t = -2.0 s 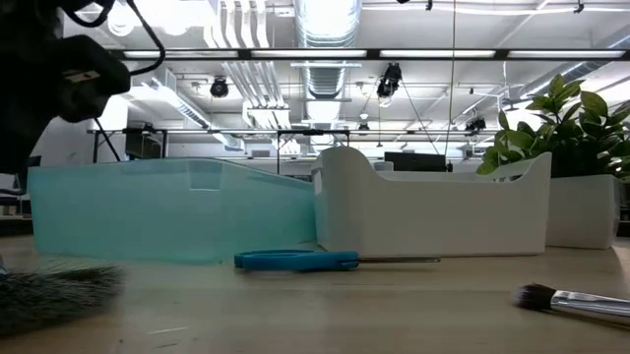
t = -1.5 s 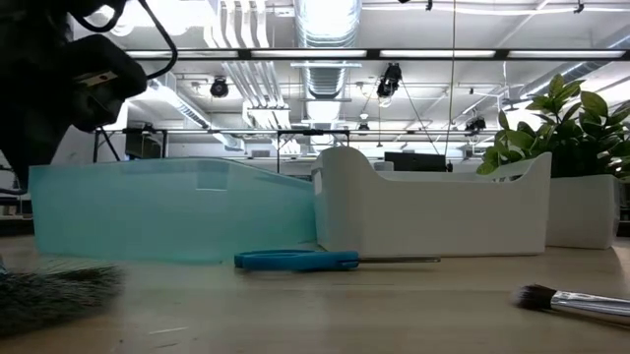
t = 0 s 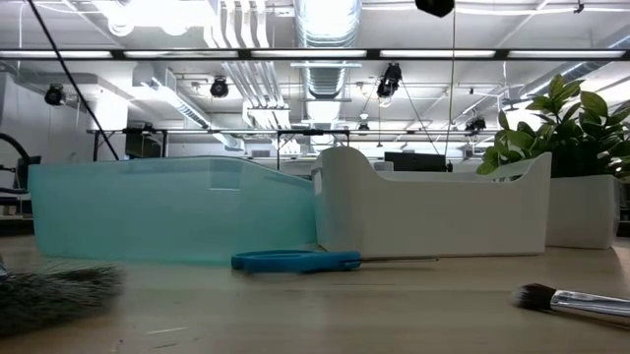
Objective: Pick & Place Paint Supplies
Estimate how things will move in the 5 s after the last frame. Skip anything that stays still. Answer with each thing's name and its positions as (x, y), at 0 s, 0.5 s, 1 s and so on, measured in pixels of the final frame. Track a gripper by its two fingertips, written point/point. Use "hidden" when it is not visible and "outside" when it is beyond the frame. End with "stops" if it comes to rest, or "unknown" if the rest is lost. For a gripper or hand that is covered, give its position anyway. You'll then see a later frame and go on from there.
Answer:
wide brush with dark bristles: (44, 297) (44, 297) (44, 297) (44, 297) (39, 291) (31, 283) (54, 25) (144, 106) (234, 187) hidden hidden
robot's left gripper: outside outside outside outside outside outside outside (284, 80)/(285, 79) (247, 178)/(250, 177) (269, 110)/(289, 90) outside
robot's right gripper: outside outside outside outside outside outside outside outside outside outside outside/(469, 23)

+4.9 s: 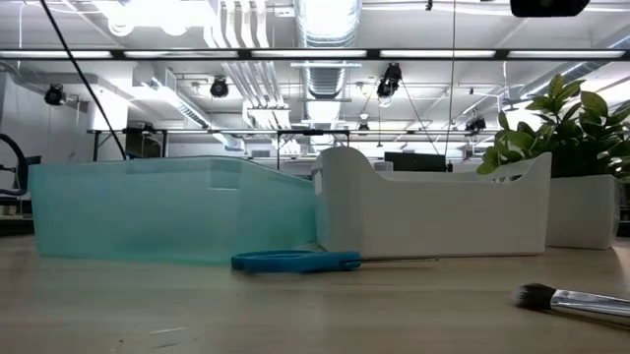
paintbrush with silver ferrule: (583, 304) (583, 304) (583, 304) (583, 304) (582, 303) (579, 282) (576, 251) (215, 65) (220, 121) (224, 177) hidden
robot's right gripper: outside/(479, 3) (462, 76)/(495, 101) (527, 210)/(560, 208) (530, 273)/(559, 259) (519, 323)/(549, 303) (520, 325)/(521, 324) (381, 42)/(382, 43) (198, 14)/(199, 15) (232, 122)/(232, 122) (223, 150)/(224, 150) (213, 125)/(232, 140)

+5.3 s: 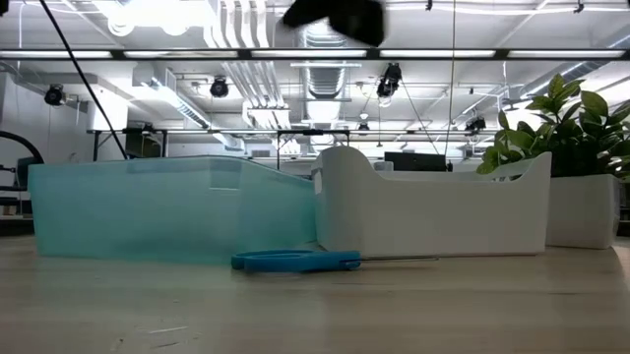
robot's right gripper: outside/(283, 30) outside outside outside outside outside outside outside outside outside outside

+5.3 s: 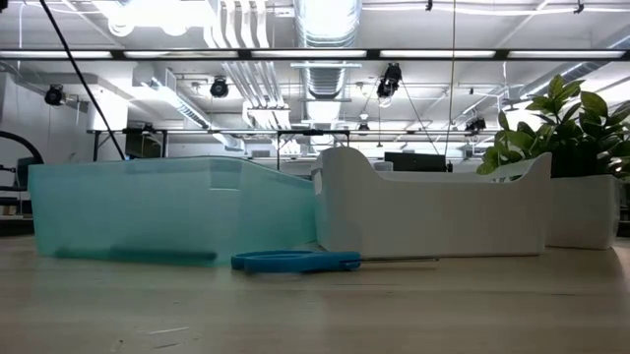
dark-handled paintbrush: hidden hidden hidden hidden hidden (239, 90) (202, 131) hidden hidden (143, 247) (143, 247)
robot's right gripper: outside outside outside outside outside (239, 23)/(239, 23) (174, 85)/(174, 85) (198, 118)/(198, 119) (228, 85)/(236, 99) (377, 89)/(382, 93) (390, 142)/(389, 141)

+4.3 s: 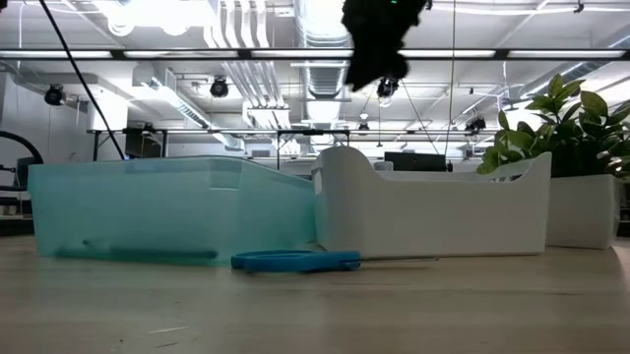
robot's right gripper: (343, 86)/(349, 93) (390, 117)/(390, 117) (393, 175)/(395, 177) (397, 190)/(399, 194) (412, 209)/(414, 213) (401, 209)/(401, 213) (397, 214)/(395, 216) (397, 221)/(394, 221) (403, 231)/(400, 231) (408, 237)/(408, 237) (386, 191)/(386, 192)

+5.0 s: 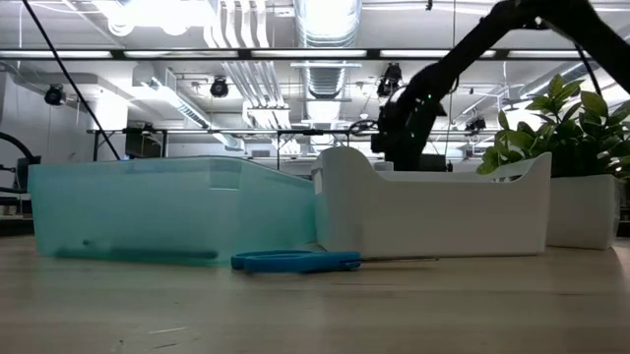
thin dark paintbrush: hidden hidden (285, 74) (250, 137) (250, 158) hidden hidden hidden hidden hidden hidden
robot's left gripper: outside outside outside outside outside outside outside outside (216, 56)/(226, 49) (211, 153)/(224, 150) (188, 201)/(201, 200)
robot's right gripper: (387, 195)/(387, 195) (342, 112)/(342, 112) (250, 29)/(249, 29) (208, 101)/(209, 101) (212, 124)/(212, 124) (214, 124)/(214, 125) (213, 107)/(219, 124) (270, 64)/(270, 91) (293, 21)/(294, 47) outside/(311, 12) outside/(316, 13)

